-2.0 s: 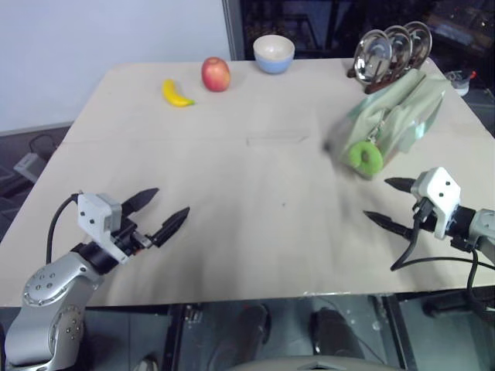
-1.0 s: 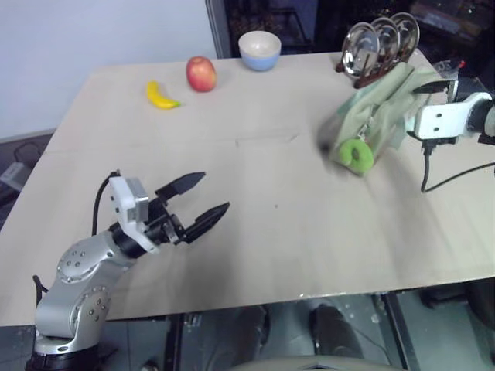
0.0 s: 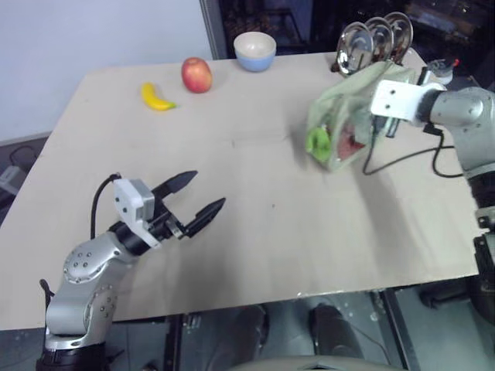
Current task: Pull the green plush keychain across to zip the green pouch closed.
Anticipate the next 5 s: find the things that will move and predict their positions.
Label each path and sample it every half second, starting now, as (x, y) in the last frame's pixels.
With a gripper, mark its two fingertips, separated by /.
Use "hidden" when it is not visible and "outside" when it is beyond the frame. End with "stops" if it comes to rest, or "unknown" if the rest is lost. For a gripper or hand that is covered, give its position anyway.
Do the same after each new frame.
green pouch: (357, 115) (328, 122) (307, 130) (286, 138) (278, 144) (271, 153) (270, 152) (269, 150) (264, 151) stops
green plush keychain: (319, 144) (280, 146) (257, 155) (234, 163) (224, 169) (214, 178) (213, 177) (209, 128) (226, 112) (234, 118) (237, 118)
left gripper: (198, 171)/(226, 197) (196, 168)/(225, 194) (192, 168)/(222, 193) (189, 169)/(220, 192) (192, 172)/(221, 194) (198, 177)/(227, 199) (212, 182)/(217, 187) (207, 131)/(209, 139) (223, 82)/(227, 125) (207, 109)/(223, 148) (193, 160)/(214, 177)
right gripper: (364, 98)/(363, 104) (332, 103)/(331, 108) (313, 114)/(312, 120) (295, 125)/(294, 131) (287, 131)/(287, 137) (280, 139)/(279, 145) (279, 139)/(278, 145) (270, 137)/(269, 143) (263, 138)/(263, 143) stops

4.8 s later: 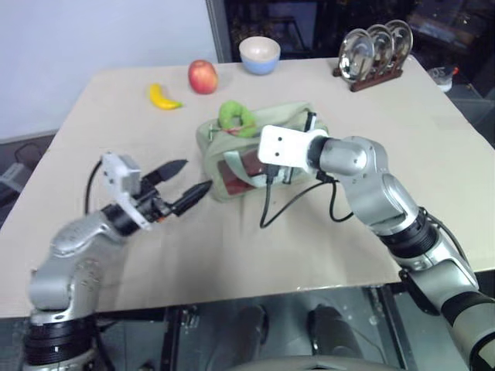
green pouch: (261, 151) (261, 151) (260, 151) (256, 151) (253, 150) (253, 150) (254, 148) (242, 145) (234, 146) (235, 153) (235, 154)
green plush keychain: (237, 119) (237, 117) (238, 114) (236, 112) (234, 112) (228, 106) (218, 86) (274, 72) (312, 89) (324, 139) (324, 145)
left gripper: (188, 160)/(213, 181) (201, 160)/(216, 172) (214, 159)/(219, 162) (209, 157)/(214, 160) (204, 155)/(209, 158) (202, 156)/(208, 160) (201, 157)/(207, 161) (189, 160)/(195, 162) (181, 162)/(188, 163) stops
right gripper: (262, 139)/(261, 145) (263, 138)/(262, 143) (264, 137)/(263, 142) (261, 111)/(246, 130) (250, 95)/(224, 115) (242, 92)/(229, 103) (230, 67)/(227, 73) (284, 63)/(282, 68) (318, 87)/(315, 91) (322, 138)/(318, 142) (321, 144)/(318, 149)

